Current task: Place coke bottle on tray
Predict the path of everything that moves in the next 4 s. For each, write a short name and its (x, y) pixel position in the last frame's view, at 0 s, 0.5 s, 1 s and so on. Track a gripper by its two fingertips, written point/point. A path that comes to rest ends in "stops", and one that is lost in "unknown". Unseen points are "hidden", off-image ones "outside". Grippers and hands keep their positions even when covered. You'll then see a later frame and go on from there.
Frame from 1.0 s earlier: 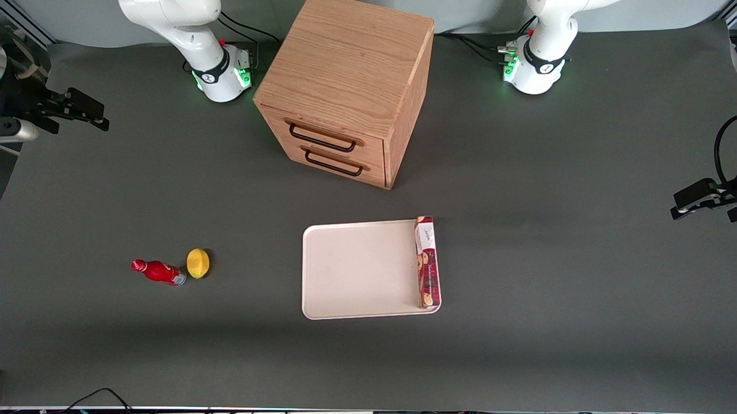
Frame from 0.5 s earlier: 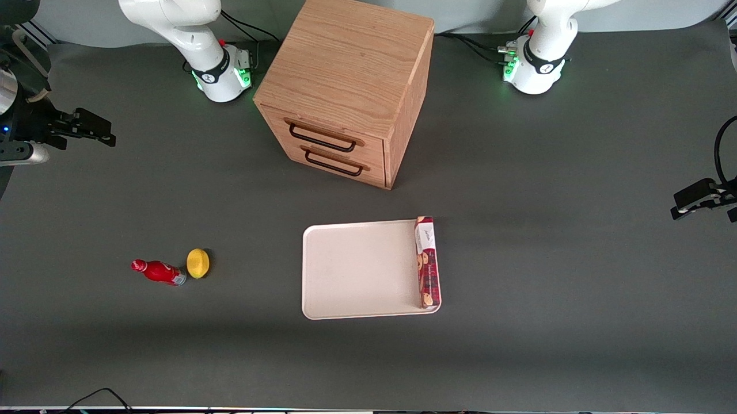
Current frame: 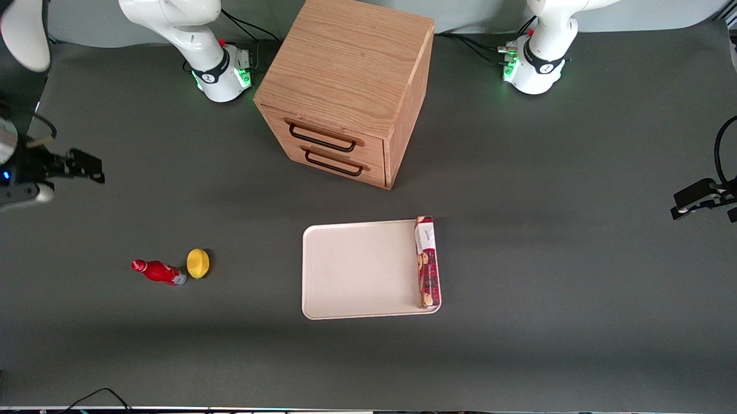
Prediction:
red coke bottle: (160, 273) (160, 273) (160, 273) (160, 273) (151, 257) (194, 220) (272, 238) (306, 252) (310, 253)
gripper: (56, 187)/(102, 178) (113, 251)/(149, 241) (122, 268)/(156, 259) (139, 265)/(150, 261) (129, 251)/(141, 248) (146, 203)/(161, 199) (260, 221)/(273, 222) (294, 242)/(305, 244) (264, 236)/(297, 243)

